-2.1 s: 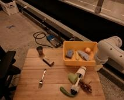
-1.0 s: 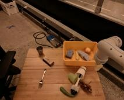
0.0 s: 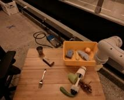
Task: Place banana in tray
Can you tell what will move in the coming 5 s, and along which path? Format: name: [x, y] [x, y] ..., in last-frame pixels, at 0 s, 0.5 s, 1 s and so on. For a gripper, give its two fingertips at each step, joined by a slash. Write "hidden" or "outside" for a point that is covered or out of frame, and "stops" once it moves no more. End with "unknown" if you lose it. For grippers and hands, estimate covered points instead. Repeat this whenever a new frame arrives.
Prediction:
robot's right gripper: [96, 71]/[93, 59] [95, 67]/[92, 56] [94, 57]/[92, 46] [88, 51]/[89, 41] [83, 52]/[84, 42] [83, 52]/[84, 41] [81, 50]/[82, 41] [77, 53]/[78, 45] [75, 56]/[76, 49] [75, 59]/[76, 52] [75, 59]/[76, 52]

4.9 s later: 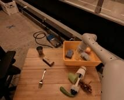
yellow banana: [77, 56] [77, 56] [78, 55] [78, 55] [78, 55] [77, 56] [77, 53] [76, 51] [75, 48] [76, 48] [76, 50]
blue sponge: [70, 54] [70, 54] [70, 54] [70, 54] [69, 55] [69, 58] stops
grey toy fish: [84, 56] [85, 56] [86, 56] [87, 56] stops
orange-red peach: [88, 50] [88, 50] [88, 51] [90, 51] [91, 51] stops
robot's right gripper: [75, 59]/[76, 52] [76, 60]/[77, 53] [78, 60]/[79, 54] [78, 61]/[80, 55] [79, 59]/[79, 58] [79, 59]/[79, 58] [79, 56]/[79, 55] [79, 54]/[79, 53] [79, 51]/[79, 50] [79, 51]/[80, 49] [79, 57]/[81, 49]

